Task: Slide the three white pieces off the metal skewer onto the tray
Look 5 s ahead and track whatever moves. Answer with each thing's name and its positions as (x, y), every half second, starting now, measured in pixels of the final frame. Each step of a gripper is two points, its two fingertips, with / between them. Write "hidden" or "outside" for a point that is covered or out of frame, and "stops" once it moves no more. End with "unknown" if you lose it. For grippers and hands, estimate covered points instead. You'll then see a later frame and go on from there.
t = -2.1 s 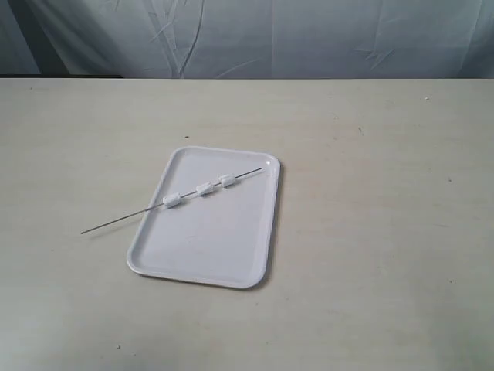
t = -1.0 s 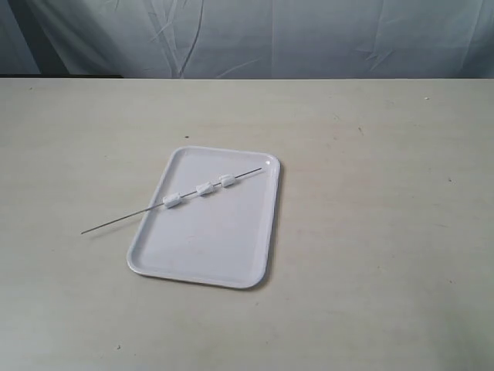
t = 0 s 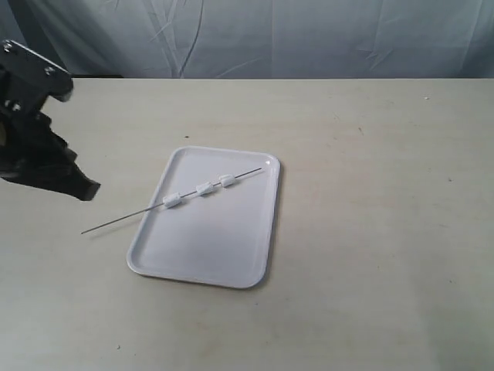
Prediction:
metal skewer: (173, 200) (173, 200) (173, 200) (170, 193) (165, 181) (160, 169) (160, 177) (161, 185) (167, 199) (176, 217) (184, 234)
white cylindrical piece: (227, 181) (227, 181) (227, 181) (223, 169) (216, 148) (210, 128) (206, 127) (202, 126) (202, 135) (204, 149) (205, 163)
white cylindrical piece: (205, 189) (205, 189) (205, 189) (201, 178) (196, 160) (191, 142) (188, 144) (186, 146) (188, 155) (194, 169) (199, 183)
white cylindrical piece: (172, 200) (172, 200) (172, 200) (171, 192) (168, 177) (165, 163) (166, 170) (167, 176) (173, 187) (182, 201) (191, 216)
left gripper: (90, 198)/(97, 185) (109, 214)/(115, 196) (128, 230)/(132, 207) (137, 230)/(141, 209) (140, 219)/(143, 205) (142, 209)/(146, 201) (143, 219)/(146, 211) (145, 230)/(147, 221) (154, 243)/(155, 234) (169, 258)/(170, 250) (184, 274)/(184, 265)
right gripper: outside outside outside outside outside outside outside (287, 158)/(276, 142) (271, 160)/(258, 145) (245, 164)/(228, 150) (219, 168)/(198, 155)

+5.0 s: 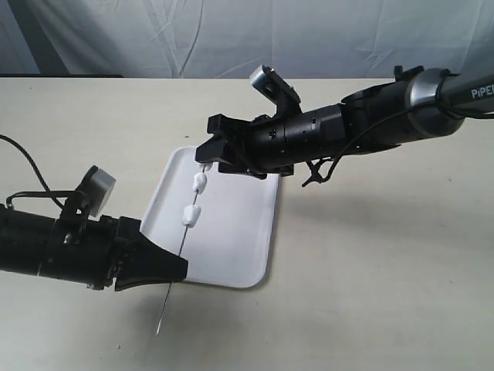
metal skewer: (184, 234) (184, 233) (183, 238) (182, 246) (183, 242) (183, 242) (183, 240) (180, 244) (176, 282) (176, 286) (178, 256)
white cylindrical piece: (205, 163) (203, 161) (203, 164) (201, 172) (198, 170) (199, 170) (201, 170) (199, 170) (205, 161) (208, 167) (203, 190)
white cylindrical piece: (199, 183) (197, 182) (197, 186) (196, 194) (194, 189) (195, 189) (196, 188) (193, 192) (185, 241) (183, 250) (185, 213)
white cylindrical piece: (191, 216) (188, 215) (189, 220) (187, 228) (188, 223) (188, 223) (189, 221) (185, 227) (176, 283) (174, 292) (179, 250)
left gripper: (184, 274)/(184, 265) (182, 273)/(183, 264) (182, 279)/(183, 269) (180, 290)/(182, 279) (182, 286)/(184, 276) (183, 286)/(184, 275) (183, 283)/(184, 273) (180, 290)/(181, 279) (164, 341)/(166, 336) (162, 348)/(163, 345) (173, 310)/(175, 302)
right gripper: (219, 168)/(198, 155) (210, 169)/(198, 158) (210, 169)/(199, 159) (208, 169)/(199, 160) (205, 170)/(194, 161) (206, 170)/(195, 161) (207, 170)/(197, 161) (203, 169)/(196, 161) (207, 158)/(202, 151) (208, 160)/(201, 152) (203, 175)/(191, 166)

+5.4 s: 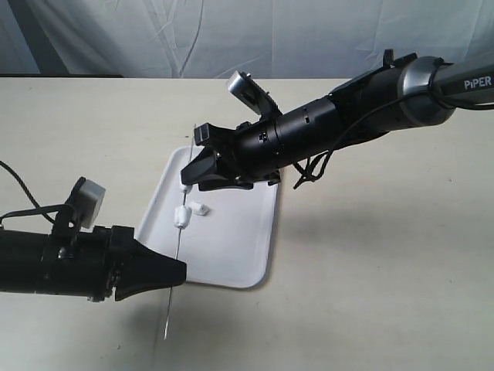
metal skewer: (180, 231) (180, 237) (178, 253) (172, 288) (175, 300) (176, 255) (177, 232) (178, 216) (178, 215) (175, 234) (173, 253)
white cylindrical piece: (187, 184) (189, 183) (191, 182) (195, 179) (206, 179) (212, 191) (213, 200) (213, 209) stops
white cylindrical piece: (182, 216) (183, 223) (181, 243) (174, 285) (173, 309) (178, 243) (179, 219) (178, 206) (180, 205) (189, 197) (199, 189)
left gripper: (183, 279)/(184, 268) (183, 287)/(184, 276) (179, 311)/(180, 300) (169, 364)/(171, 352) (161, 369)/(163, 369) (175, 307)/(177, 298) (180, 281)/(181, 270) (181, 264)/(182, 253) (183, 263)/(184, 252) (179, 283)/(180, 272) (175, 303)/(177, 291)
right gripper: (198, 187)/(183, 177) (196, 187)/(185, 178) (196, 186)/(188, 178) (198, 184)/(192, 176) (208, 181)/(202, 174) (216, 186)/(207, 179) (203, 199)/(187, 191) (184, 213)/(162, 205) (177, 213)/(168, 205) (188, 188)/(177, 181) (199, 162)/(186, 158)

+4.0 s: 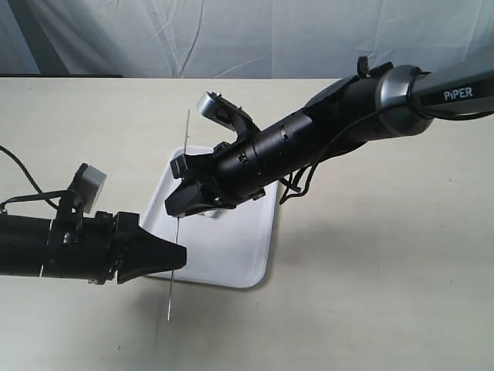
metal skewer: (178, 215) (175, 234) (173, 253) (163, 225) (165, 224) (180, 231) (195, 237) stops
white cylindrical piece: (180, 205) (189, 197) (199, 189) (203, 185) stops
left gripper: (183, 263)/(184, 252) (179, 283)/(180, 272) (175, 303)/(177, 291) (169, 266)/(169, 256) (165, 262)/(165, 251) (158, 249)/(157, 236) (137, 205)/(136, 194) (19, 178)/(24, 133) outside outside outside
right gripper: (177, 213)/(168, 205) (188, 188)/(177, 181) (199, 162)/(186, 158) (197, 134)/(182, 128) (179, 128)/(169, 117) (194, 110)/(184, 97) (239, 85)/(228, 70) (329, 70)/(304, 53) (407, 173)/(399, 115) (466, 214)/(480, 154) (478, 214)/(492, 156)

